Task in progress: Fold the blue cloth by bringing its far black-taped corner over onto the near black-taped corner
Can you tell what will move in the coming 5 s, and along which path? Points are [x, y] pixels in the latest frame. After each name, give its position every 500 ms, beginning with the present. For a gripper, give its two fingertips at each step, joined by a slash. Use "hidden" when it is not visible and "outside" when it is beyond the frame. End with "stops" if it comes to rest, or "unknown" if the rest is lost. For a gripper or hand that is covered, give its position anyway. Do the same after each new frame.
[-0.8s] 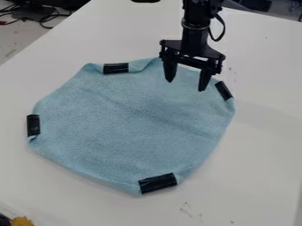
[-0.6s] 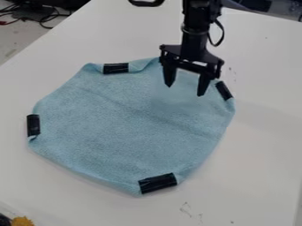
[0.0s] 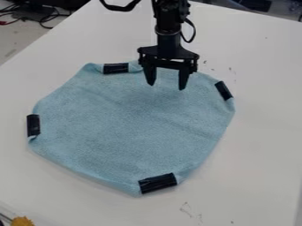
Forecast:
black robot gripper: [151, 85]/[181, 90] [128, 63]/[155, 67] [118, 71]/[145, 74] [110, 77]/[133, 79] [117, 76]/[126, 76] [122, 72]/[126, 72] [128, 58]/[132, 59] [124, 61]/[139, 63] [113, 65]/[140, 68] [111, 69]/[134, 70] [119, 69]/[126, 67]

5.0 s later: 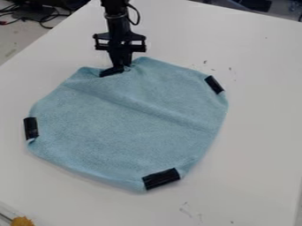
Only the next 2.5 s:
blue cloth with black-taped corners: [128, 121] [131, 114] [136, 123] [143, 137] [145, 143] [145, 148]
black robot gripper: [119, 69]/[126, 67] [130, 49]/[136, 47] [135, 79]/[142, 78] [146, 128]/[155, 126] [151, 141]/[174, 142] [153, 144]/[193, 148]

